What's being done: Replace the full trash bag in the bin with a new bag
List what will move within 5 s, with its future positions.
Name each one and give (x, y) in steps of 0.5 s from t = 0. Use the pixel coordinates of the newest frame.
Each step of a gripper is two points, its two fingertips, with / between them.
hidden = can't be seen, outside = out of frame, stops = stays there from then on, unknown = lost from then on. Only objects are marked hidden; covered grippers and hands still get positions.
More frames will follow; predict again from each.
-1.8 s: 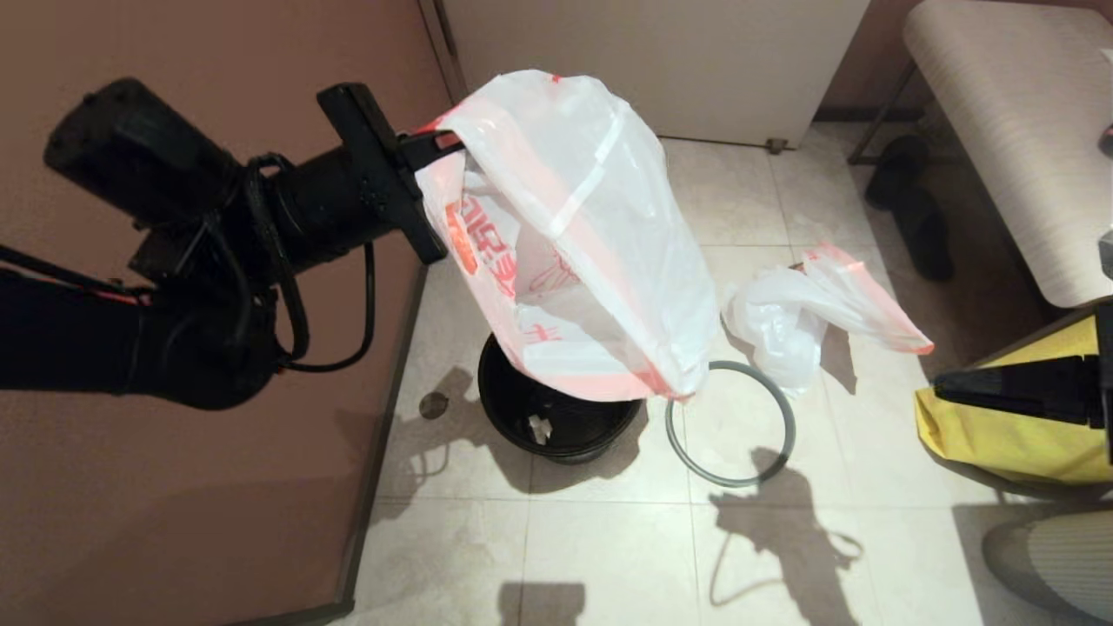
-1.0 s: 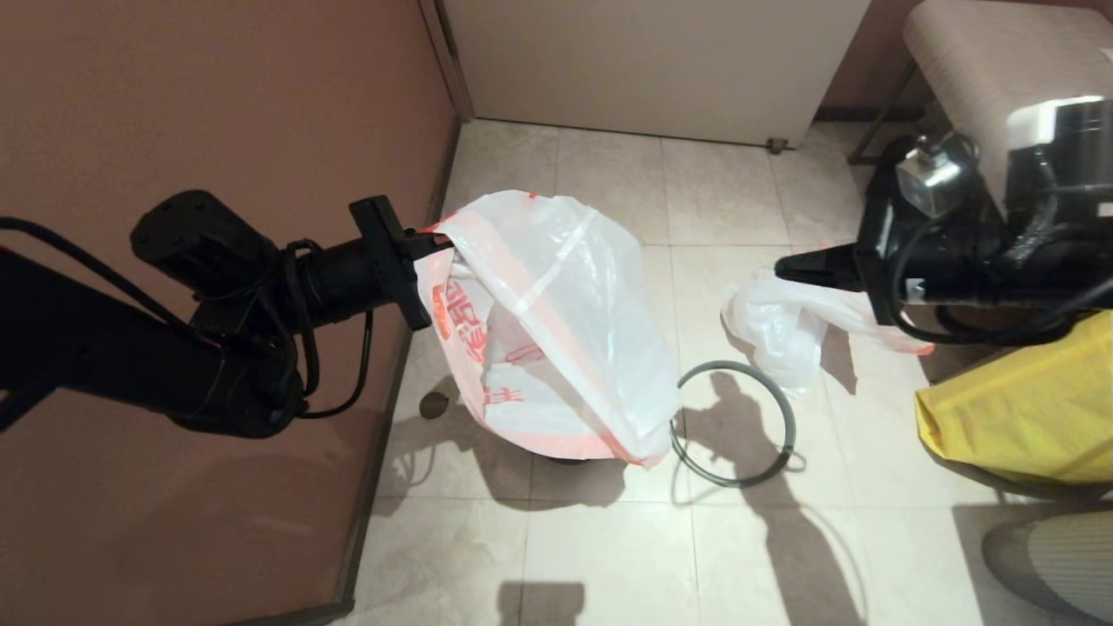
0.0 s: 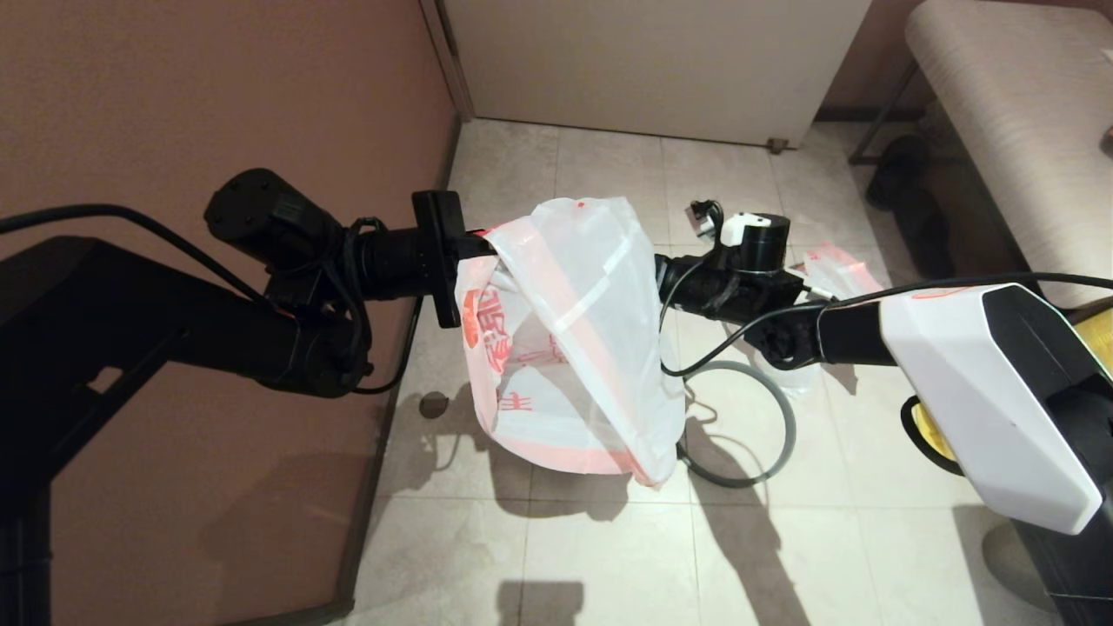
white plastic bag with red print: (569, 337) (549, 341) (534, 354) (534, 346) (535, 345) (534, 347) (526, 359) (522, 371) (530, 383) stops
robot's left gripper: (544, 245)/(544, 243) (533, 247)/(533, 245) (509, 242)/(509, 240) (497, 242)/(497, 240) (501, 247)/(501, 245) (504, 237)/(503, 235) (512, 234)/(511, 232) (507, 236)/(507, 235) (494, 272)/(494, 270) (494, 279)/(494, 278) (497, 280)/(497, 279)
robot's right gripper: (616, 267)/(617, 268) (572, 327)/(573, 327) (572, 403)/(573, 404) (610, 328)/(611, 329) (624, 243)/(625, 243) (628, 269)/(629, 269) (570, 318)/(571, 318) (552, 374)/(553, 374) (578, 375)/(579, 375) (573, 363)/(574, 363) (639, 369)/(640, 369)

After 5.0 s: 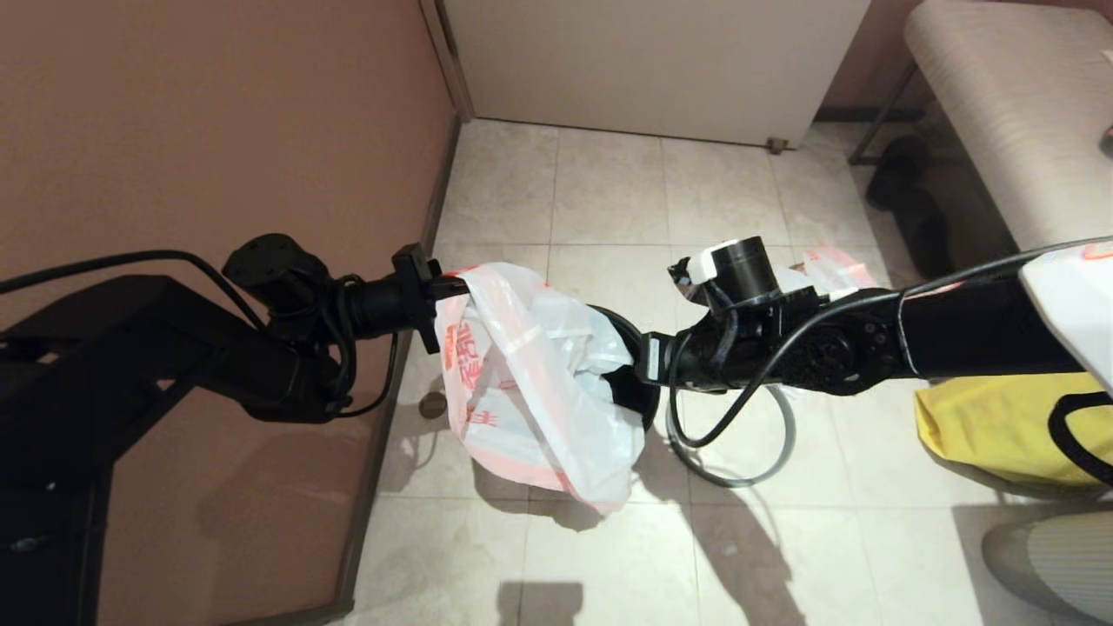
white plastic bag with red print: (537, 384) (542, 386) (540, 385) (538, 385) (535, 383) (531, 376) (523, 360) (520, 354) (523, 363) (522, 366) (514, 357)
robot's left gripper: (497, 280)/(497, 279) (510, 291)/(510, 290) (513, 288)/(512, 286) (507, 287)/(506, 285) (500, 285)/(499, 284) (505, 288)/(504, 286) (494, 259)/(494, 257) (490, 248)/(490, 247) (496, 284)/(495, 283) (487, 297)/(487, 296) (488, 289)/(487, 288)
robot's right gripper: (639, 369)/(640, 369) (615, 392)/(650, 393) (574, 426)/(634, 409) (536, 442)/(601, 403) (566, 400)/(585, 389) (587, 364)/(589, 364) (589, 352)/(591, 351) (591, 343)/(593, 342) (589, 347)/(591, 347) stops

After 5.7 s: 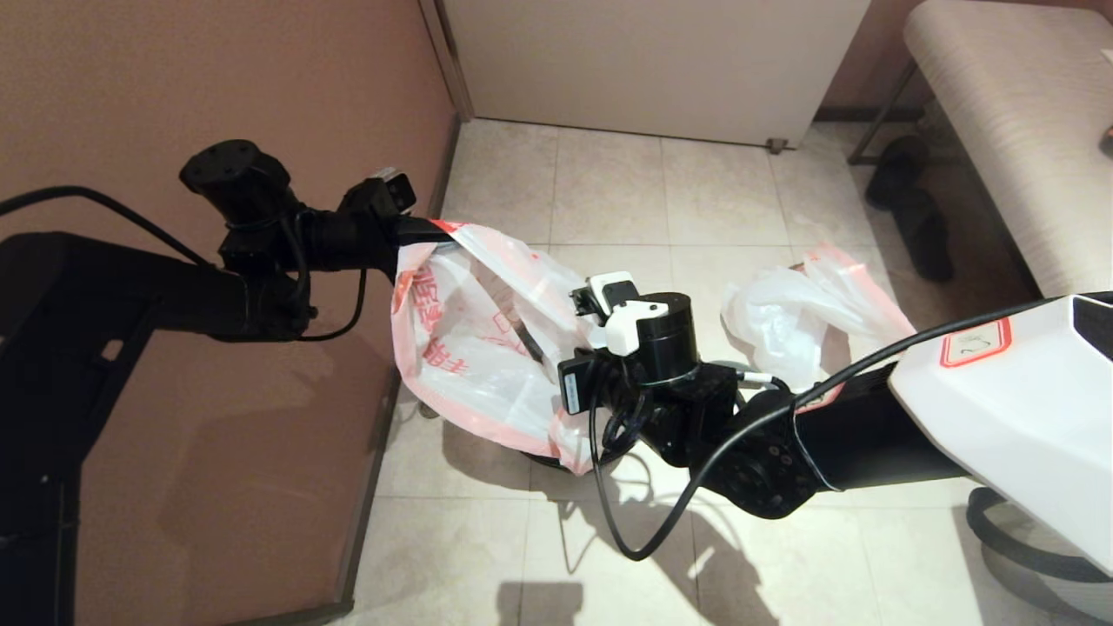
white plastic bag with red print: (501, 344) (505, 341) (508, 342) (514, 348) (516, 348) (521, 354) (525, 361) stops
robot's left gripper: (465, 228)/(464, 227) (464, 220)/(463, 219) (470, 221)/(469, 220) (478, 227)/(478, 225) (478, 222)/(477, 221) (477, 227)/(477, 226) (481, 256)/(482, 255) (482, 294)/(483, 293) stops
robot's right gripper: (585, 350)/(586, 350) (585, 352)/(586, 351) (586, 354)/(587, 354) (586, 357)/(588, 356) (589, 356)/(591, 356) (592, 357)/(593, 357) (595, 346)/(596, 346) (602, 336)/(604, 336) (612, 340)/(613, 340) (611, 333)/(612, 333) (603, 333)/(626, 329)

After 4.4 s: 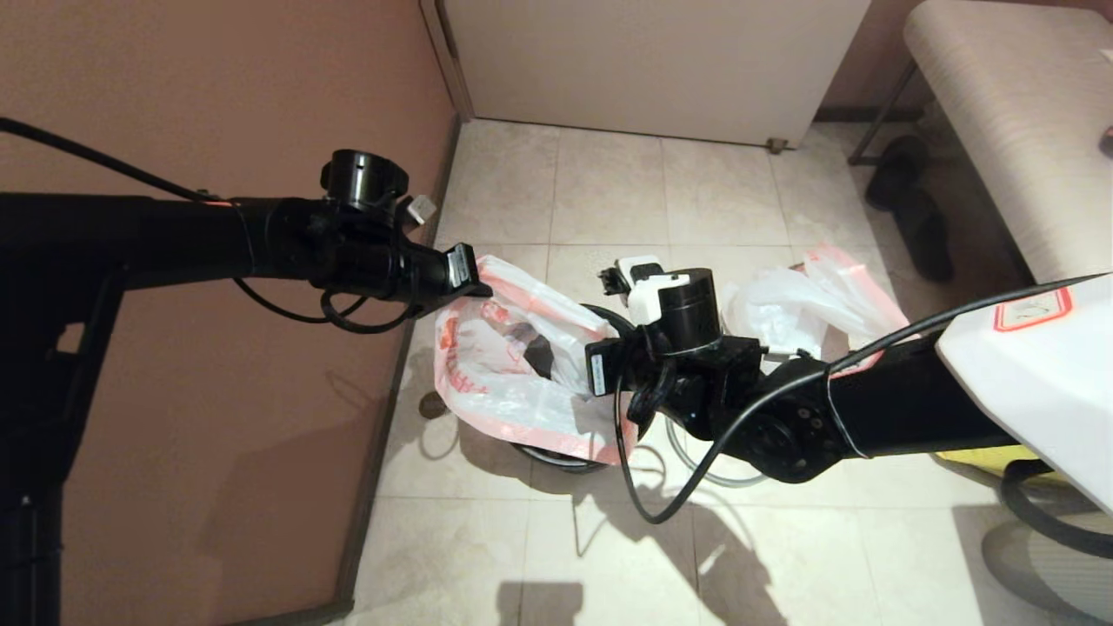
white plastic bag with red print: (530, 362) (530, 363) (530, 365) (532, 365) (535, 364) (542, 360) (555, 356) (555, 376) stops
robot's left gripper: (485, 294)/(486, 293) (484, 293)/(485, 292) (484, 293)/(485, 292) (484, 293)/(485, 292) (484, 293)/(485, 292) (484, 293)/(484, 293) (485, 300)/(486, 300) (470, 325)/(471, 325) (471, 349)/(472, 349) (474, 341)/(475, 340) (473, 339)/(474, 339)
robot's right gripper: (610, 338)/(612, 338) (610, 331)/(620, 329) (587, 350)/(641, 340) (594, 403)/(662, 379) (598, 411)/(666, 380) (640, 350)/(682, 332) (687, 316)/(689, 316) (686, 344)/(688, 343) (686, 362)/(687, 362) (696, 359)/(698, 359) (705, 360)/(706, 360)

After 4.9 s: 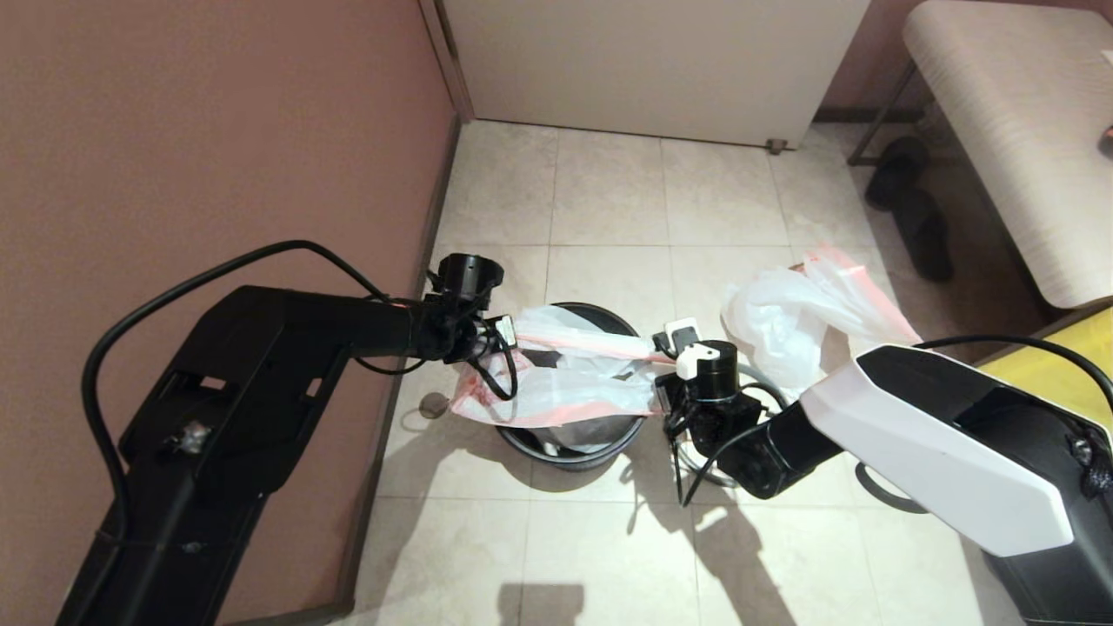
white plastic bag with red print: (562, 376) (565, 376) (572, 379) (583, 386) (589, 389) (594, 388) stops
black round trash bin: (569, 386) (569, 386) (579, 388) (591, 395) stops
robot's left gripper: (474, 339)/(475, 339) (470, 333)/(471, 332) (502, 339)/(503, 339) (519, 358)/(520, 358) (518, 362)/(519, 361) (519, 347)/(519, 346) (512, 350)/(522, 338) (506, 362)/(531, 331) (498, 371)/(531, 334) (501, 378)/(540, 341) (502, 375)/(532, 352)
robot's right gripper: (705, 361)/(706, 361) (705, 357)/(707, 357) (700, 356)/(701, 356) (704, 363)/(706, 362) (719, 366)/(720, 366) (716, 366)/(717, 366) (721, 373)/(722, 373) (716, 374)/(718, 374) (716, 378)/(717, 378) (711, 386)/(713, 386) (707, 386)/(708, 386)

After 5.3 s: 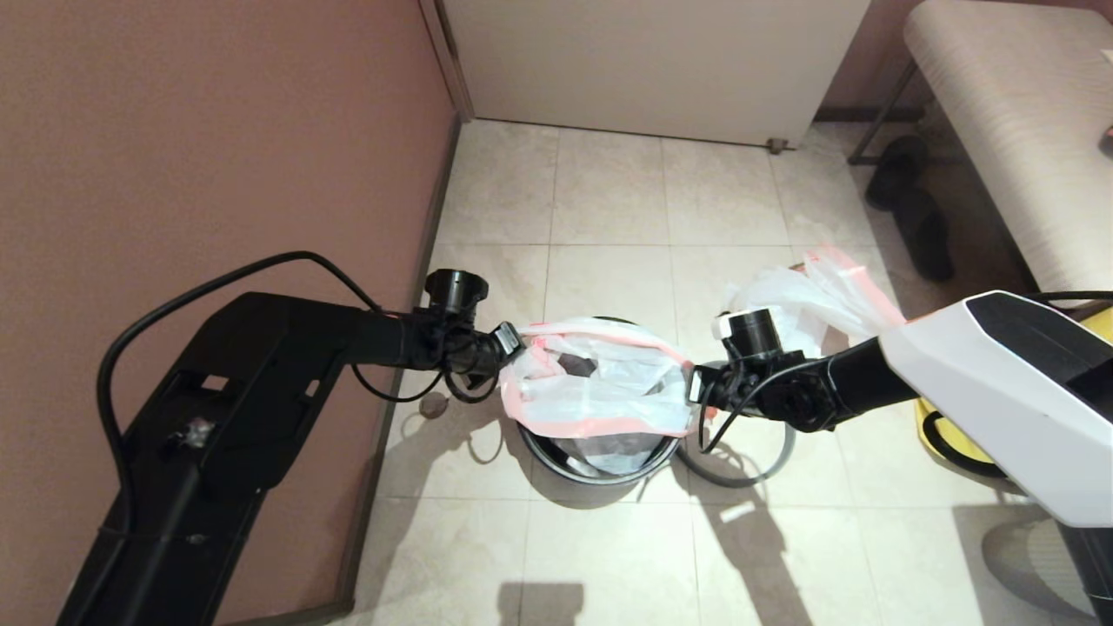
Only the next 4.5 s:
robot's left gripper: (507, 366)/(525, 353) (518, 347)/(518, 346) (516, 348)/(521, 344) (498, 348)/(532, 325) (488, 339)/(544, 315) (461, 320)/(527, 297) (472, 318)/(513, 307) (507, 344)/(508, 344) (502, 349)/(504, 349) (500, 361)/(501, 361)
robot's right gripper: (705, 385)/(707, 386) (707, 385)/(708, 386) (697, 391)/(715, 394) (685, 403)/(736, 408) (669, 429)/(738, 427) (659, 448)/(735, 442) (679, 450)/(724, 444) (686, 430)/(688, 430) (692, 423)/(693, 423) (698, 426)/(700, 426)

